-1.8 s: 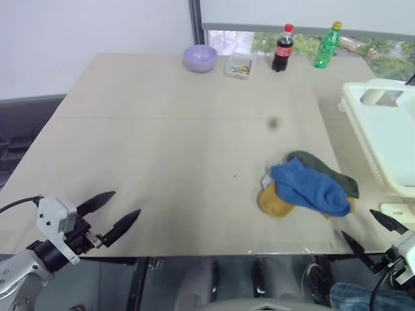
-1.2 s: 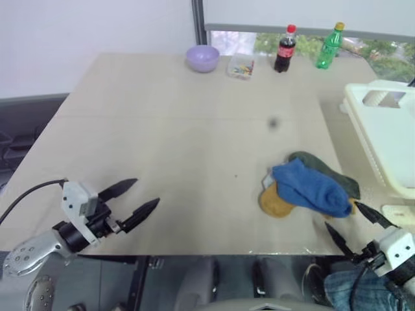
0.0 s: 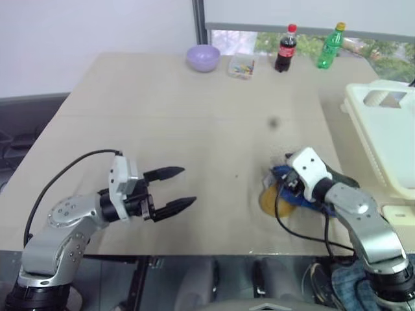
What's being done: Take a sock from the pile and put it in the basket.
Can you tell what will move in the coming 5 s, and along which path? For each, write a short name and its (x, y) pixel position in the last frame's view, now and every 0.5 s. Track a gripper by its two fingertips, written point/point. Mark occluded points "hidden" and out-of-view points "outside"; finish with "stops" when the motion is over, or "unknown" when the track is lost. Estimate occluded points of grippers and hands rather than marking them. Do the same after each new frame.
blue sock: (311, 186) (311, 186) (309, 187) (304, 186) (302, 185) (302, 185) (264, 173) (221, 168) (200, 171) (202, 169) (159, 162)
blue sock: (309, 194) (309, 194) (309, 194) (307, 194) (306, 194) (306, 194) (303, 194) (300, 194) (300, 194) (305, 194) (306, 194)
left gripper: (185, 169)/(197, 198) (177, 170)/(190, 198) (177, 172)/(191, 200) (176, 175)/(190, 202) (175, 175)/(190, 202) (175, 174)/(189, 201) (171, 172)/(187, 196) (156, 169)/(177, 186) (145, 166)/(168, 176) (165, 170)/(173, 174) (126, 159)/(128, 161)
right gripper: (269, 170)/(285, 155) (272, 170)/(285, 157) (278, 180)/(287, 162) (277, 178)/(284, 162) (275, 178)/(282, 163) (274, 176)/(279, 166) (237, 165)/(241, 161) (203, 163)/(207, 152) (205, 174)/(212, 142) (232, 181)/(241, 147) (241, 185)/(250, 150)

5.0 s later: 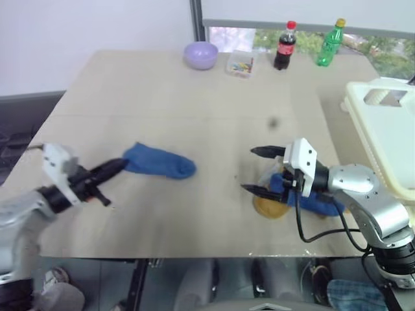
blue sock: (159, 162) (185, 165) (191, 169) (195, 174) (193, 182) stops
blue sock: (306, 194) (306, 194) (306, 194) (306, 194) (306, 194) (306, 194) (306, 194) (304, 193) (282, 182) (248, 169) (215, 160)
left gripper: (126, 159)/(128, 161) (205, 165)/(209, 173) (183, 172)/(186, 177) (164, 178)/(166, 181) (159, 172)/(165, 182) (174, 163)/(184, 186) (189, 164)/(198, 196) (191, 174)/(196, 209) (191, 177)/(196, 213) (181, 165)/(192, 192) (164, 147)/(183, 160)
right gripper: (241, 185)/(250, 150) (237, 177)/(250, 145) (230, 175)/(237, 160) (224, 178)/(226, 174) (234, 186)/(238, 174) (263, 189)/(271, 168) (282, 192)/(288, 180) (281, 187)/(283, 184) (261, 173)/(263, 171) (240, 160)/(242, 158) (227, 154)/(229, 151)

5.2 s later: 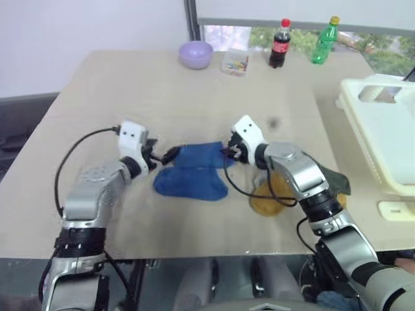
blue sock: (193, 183) (193, 183) (193, 183) (193, 183) (193, 183) (193, 183) (193, 183) (193, 183) (193, 183) (198, 181) (201, 182)
blue sock: (202, 156) (198, 153) (197, 152) (198, 151) (199, 149) (197, 158) (195, 168) (191, 178) (195, 179) (198, 178) (201, 179)
left gripper: (158, 139)/(180, 148) (167, 144)/(176, 148) (173, 146)/(176, 148) (175, 142)/(178, 144) (178, 139)/(181, 141) (175, 150)/(178, 152) (172, 161)/(175, 163) (167, 168)/(170, 171) (166, 168)/(178, 178) (163, 181)/(170, 190) (172, 185)/(181, 195)
right gripper: (221, 152)/(223, 149) (222, 153)/(224, 150) (221, 154)/(223, 151) (220, 149)/(222, 147) (219, 145)/(221, 143) (219, 155)/(221, 152) (216, 163)/(218, 160) (212, 177)/(214, 174) (220, 189)/(226, 178) (213, 172)/(216, 168) (214, 182)/(216, 178)

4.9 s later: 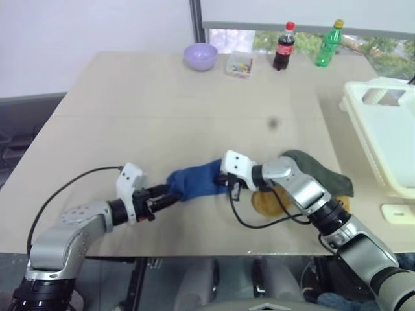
blue sock: (201, 182) (201, 182) (201, 182) (201, 182) (201, 182) (210, 179) (217, 179) (220, 179) (220, 180) (219, 180) (251, 164)
blue sock: (201, 179) (201, 179) (201, 179) (201, 179) (201, 179) (209, 177) (217, 177) (220, 177) (220, 178) (219, 179) (251, 163)
left gripper: (172, 186)/(182, 196) (174, 181)/(181, 190) (182, 172)/(185, 178) (175, 179)/(178, 184) (169, 187)/(171, 191) (189, 181)/(193, 187) (211, 174)/(215, 179) (220, 168)/(223, 172) (207, 173)/(212, 180) (193, 178)/(201, 188) (197, 171)/(206, 184)
right gripper: (214, 182)/(216, 178) (213, 181)/(215, 178) (213, 181)/(215, 177) (214, 181)/(216, 177) (214, 181)/(216, 177) (216, 182)/(218, 178) (224, 184)/(225, 179) (232, 183)/(233, 179) (225, 186)/(230, 173) (219, 188)/(226, 166) (248, 173)/(254, 153)

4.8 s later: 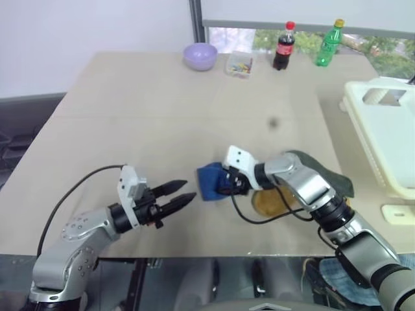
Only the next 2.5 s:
blue sock: (218, 182) (301, 136) (384, 91) (399, 119) (396, 127) (395, 130)
blue sock: (218, 181) (301, 135) (384, 89) (399, 118) (396, 125) (395, 129)
left gripper: (188, 181)/(197, 193) (210, 156)/(218, 169) (231, 130)/(239, 146) (228, 127)/(237, 142) (199, 143)/(209, 155) (152, 173)/(164, 183)
right gripper: (216, 191)/(222, 168) (296, 145)/(301, 130) (377, 98)/(380, 92) (395, 122)/(398, 114) (358, 146)/(370, 130) (311, 194)/(329, 171)

